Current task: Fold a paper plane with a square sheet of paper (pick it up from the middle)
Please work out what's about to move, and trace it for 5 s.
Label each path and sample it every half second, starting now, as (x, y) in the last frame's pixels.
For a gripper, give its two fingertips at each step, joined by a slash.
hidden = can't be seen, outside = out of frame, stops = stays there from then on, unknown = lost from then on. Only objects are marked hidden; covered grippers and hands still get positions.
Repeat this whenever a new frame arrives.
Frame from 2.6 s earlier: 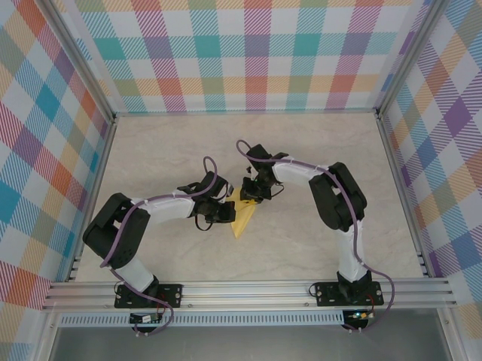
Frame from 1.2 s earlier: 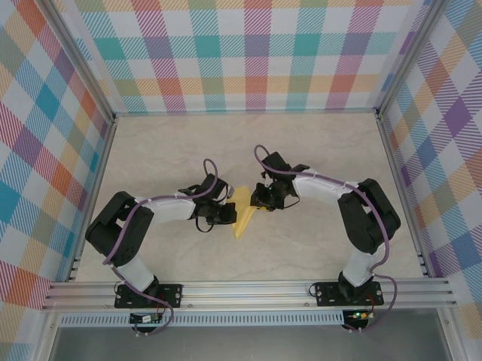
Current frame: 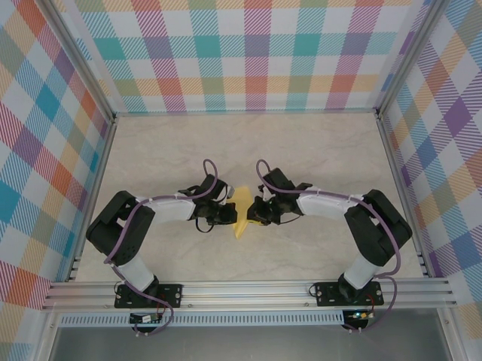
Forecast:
robot's right gripper: (247, 220)/(250, 220) (235, 228)/(237, 229) (235, 233)/(237, 234) (235, 234)/(237, 235) (236, 236)/(238, 237) (238, 231)/(241, 232) (243, 222)/(245, 223) (239, 227)/(241, 228) (239, 227)/(241, 228) (238, 228)/(241, 229) (233, 233)/(235, 234)

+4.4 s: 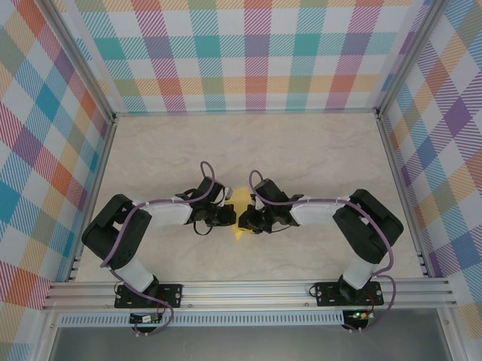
robot's right gripper: (238, 227)/(241, 229) (233, 233)/(236, 234) (233, 236)/(235, 237) (242, 219)/(245, 220) (242, 222)/(244, 224) (244, 219)/(246, 220) (246, 213)/(248, 214) (248, 207)/(250, 208) (248, 207)/(250, 209) (248, 200)/(250, 201) (250, 205)/(252, 206)

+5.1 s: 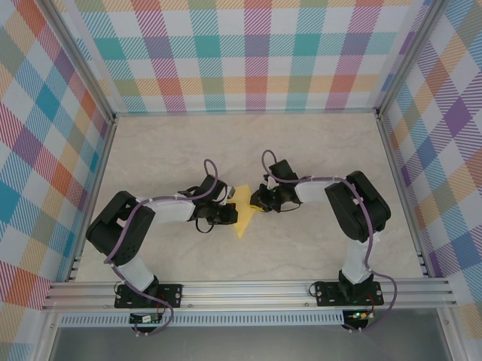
robot's left gripper: (235, 219)/(235, 219) (235, 219)/(235, 219) (228, 217)/(233, 217) (229, 209)/(234, 208) (243, 222)/(247, 220) (240, 228)/(244, 226) (238, 229)/(241, 228) (237, 229)/(240, 228) (238, 224)/(242, 223) (242, 230)/(245, 228) (238, 230)/(239, 230)
robot's right gripper: (250, 205)/(252, 206) (247, 204)/(249, 205) (247, 210)/(248, 211) (246, 212)/(248, 213) (246, 212)/(248, 213) (247, 212)/(248, 213) (245, 211)/(246, 212) (240, 218)/(241, 219) stops

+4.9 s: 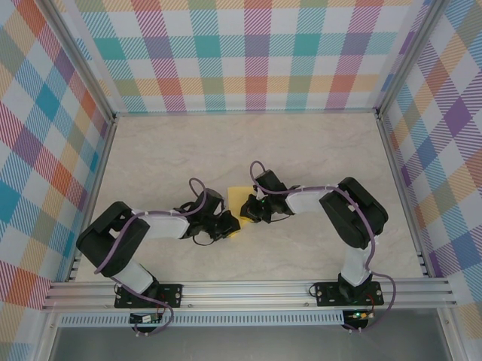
robot's left gripper: (239, 230)/(240, 229) (235, 234)/(237, 233) (225, 241)/(227, 240) (236, 226)/(238, 225) (233, 231)/(234, 231) (233, 231)/(233, 231) (232, 231)/(233, 230) (231, 231)/(232, 230) (230, 231)/(231, 231) (226, 232)/(228, 231) (240, 223)/(242, 221)
robot's right gripper: (241, 217)/(242, 217) (241, 217)/(242, 217) (241, 217)/(242, 217) (241, 217)/(242, 217) (239, 215)/(240, 215) (237, 221)/(238, 222) (245, 214)/(247, 215) (256, 204)/(257, 205) (244, 204)/(245, 206) (242, 213)/(243, 213) (242, 213)/(243, 214)

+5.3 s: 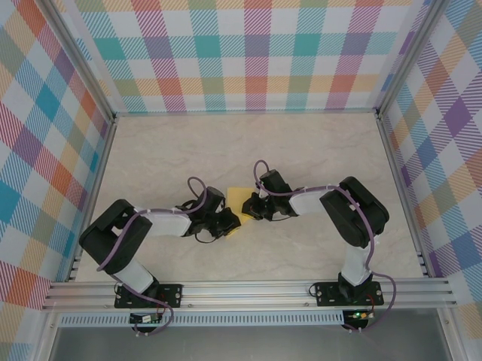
robot's left gripper: (238, 227)/(240, 226) (224, 239)/(226, 238) (231, 218)/(234, 217) (225, 221)/(228, 220) (225, 222)/(228, 221) (225, 221)/(227, 220) (219, 216)/(228, 213) (227, 225)/(241, 226) (230, 221)/(244, 226) (228, 222)/(237, 224) (231, 224)/(231, 224)
robot's right gripper: (242, 213)/(243, 213) (242, 212)/(244, 213) (249, 203)/(254, 206) (253, 206)/(260, 211) (250, 206)/(256, 210) (242, 196)/(247, 200) (245, 199)/(246, 199) (251, 199)/(252, 199) (246, 190)/(248, 192) (243, 193)/(246, 195) (251, 192)/(257, 196)

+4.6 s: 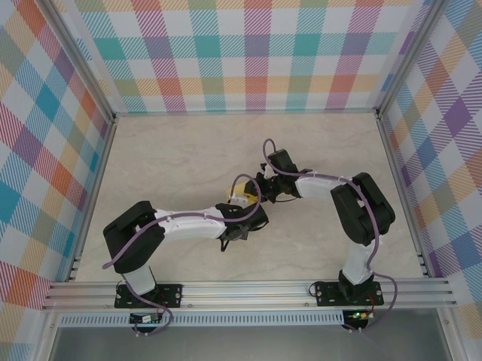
yellow folded paper: (242, 205) (243, 204) (233, 217) (233, 218) (234, 218) (237, 220) (242, 222) (244, 223) stops
robot's left gripper: (229, 223)/(235, 224) (231, 223)/(231, 223) (218, 224)/(218, 224) (215, 231)/(217, 232) (219, 232)/(220, 232) (221, 232)/(221, 232) (227, 232)/(227, 232) (229, 233)/(233, 234) (226, 233)/(234, 235) (226, 234)/(234, 236) (231, 233)/(235, 234)
robot's right gripper: (243, 193)/(246, 195) (255, 191)/(262, 195) (262, 204)/(270, 208) (256, 206)/(261, 210) (245, 209)/(249, 212) (238, 211)/(240, 212) (254, 219)/(257, 220) (254, 218)/(258, 220) (252, 219)/(257, 222) (251, 217)/(256, 221) (252, 215)/(257, 218)

